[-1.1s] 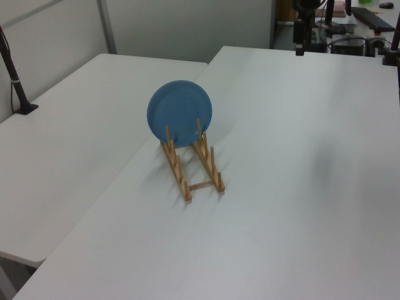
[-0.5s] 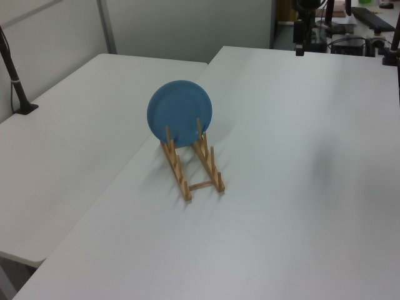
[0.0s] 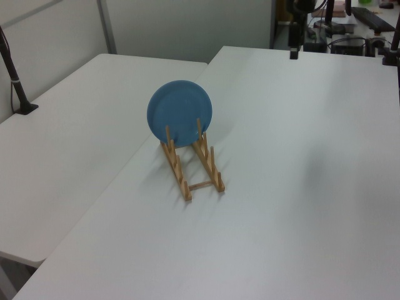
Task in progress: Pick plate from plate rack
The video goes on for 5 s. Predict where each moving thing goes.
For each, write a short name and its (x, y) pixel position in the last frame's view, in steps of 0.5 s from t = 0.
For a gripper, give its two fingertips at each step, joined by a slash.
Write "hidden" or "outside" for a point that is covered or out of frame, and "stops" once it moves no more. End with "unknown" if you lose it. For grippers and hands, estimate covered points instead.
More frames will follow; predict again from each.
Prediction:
blue plate: (179, 114) (179, 114) (179, 114) (179, 114) (179, 114) (179, 114) (179, 114) (176, 113) (169, 108) (174, 113) (177, 114)
gripper: (296, 47)/(291, 60) (251, 54)/(241, 72) (220, 62)/(206, 82) (202, 80)/(195, 92) (198, 81)/(193, 89) (198, 81)/(192, 89) (197, 82)/(192, 88) (194, 83)/(192, 87) (193, 84)/(193, 84) (193, 73)/(193, 73) (199, 68)/(189, 80)

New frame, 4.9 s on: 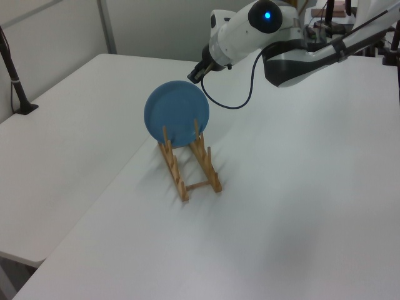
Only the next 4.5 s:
blue plate: (177, 114) (177, 114) (177, 114) (174, 108) (178, 80) (203, 89) (259, 112) (300, 141) (310, 153) (311, 154)
gripper: (198, 69)/(190, 78) (199, 76)/(191, 86) (200, 83)/(192, 92) (196, 86)/(195, 87) (201, 56)/(200, 57) (221, 66)/(220, 67) (258, 88)/(258, 89) (287, 123)/(288, 123) (292, 134)/(297, 138) (285, 87)/(287, 101)

